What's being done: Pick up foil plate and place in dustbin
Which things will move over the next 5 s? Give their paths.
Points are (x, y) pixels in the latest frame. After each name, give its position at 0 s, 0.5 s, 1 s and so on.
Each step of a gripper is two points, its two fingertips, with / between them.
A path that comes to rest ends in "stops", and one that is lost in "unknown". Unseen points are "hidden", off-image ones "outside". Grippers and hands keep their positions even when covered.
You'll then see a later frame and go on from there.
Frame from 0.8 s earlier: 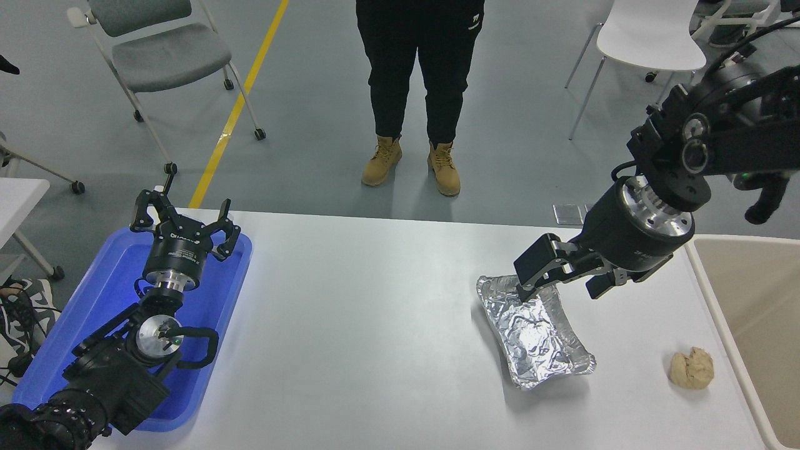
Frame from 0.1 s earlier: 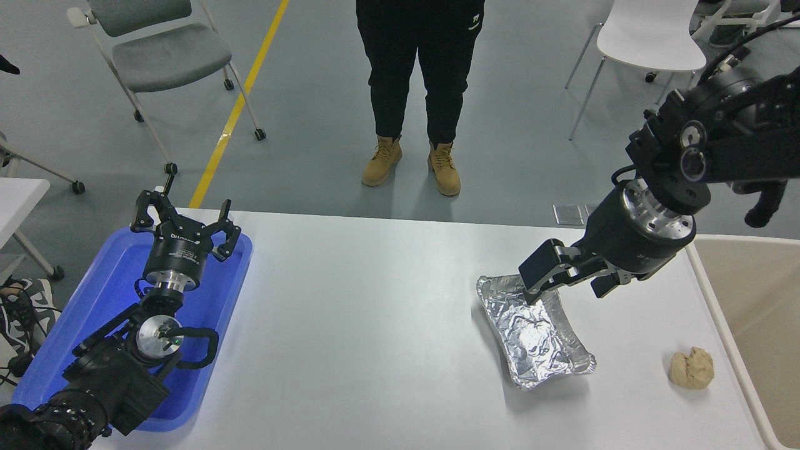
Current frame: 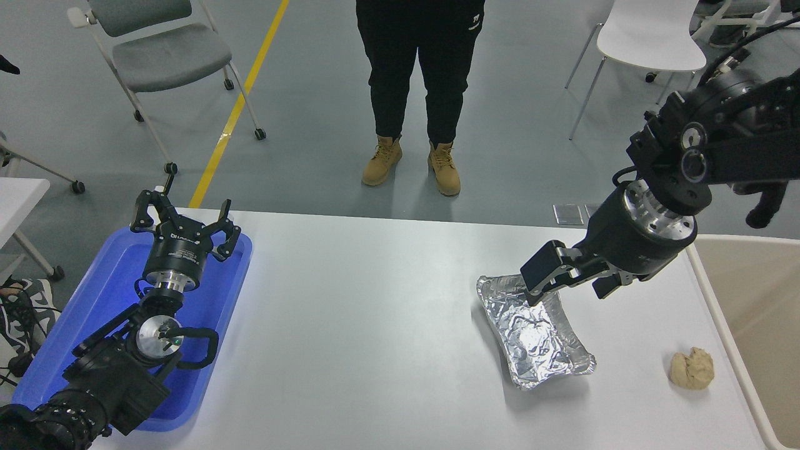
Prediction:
aluminium foil tray: (534, 329) (534, 329) (534, 329) (534, 329) (534, 329) (534, 329) (534, 328) (547, 312) (580, 278) (602, 245) (633, 233)
robot's right gripper: (542, 300)/(605, 292) (571, 297)/(628, 288) (573, 301)/(622, 289) (559, 310)/(603, 299) (549, 320)/(589, 310) (564, 330)/(573, 328) (563, 334)/(563, 334) (575, 316)/(575, 316) (620, 281)/(620, 281) (645, 243)/(645, 243) (664, 235)/(664, 235)

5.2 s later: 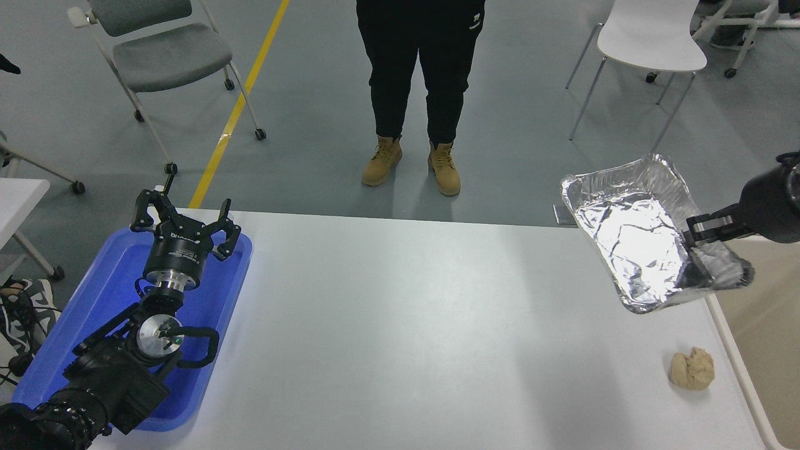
aluminium foil tray: (650, 233) (774, 245) hidden hidden (792, 297) hidden hidden hidden hidden hidden hidden
robot's right gripper: (690, 239)/(690, 239) outside outside outside outside outside (797, 257)/outside (697, 192)/(747, 214) (593, 228)/(643, 235) (545, 265)/(598, 266) (519, 286)/(575, 296)

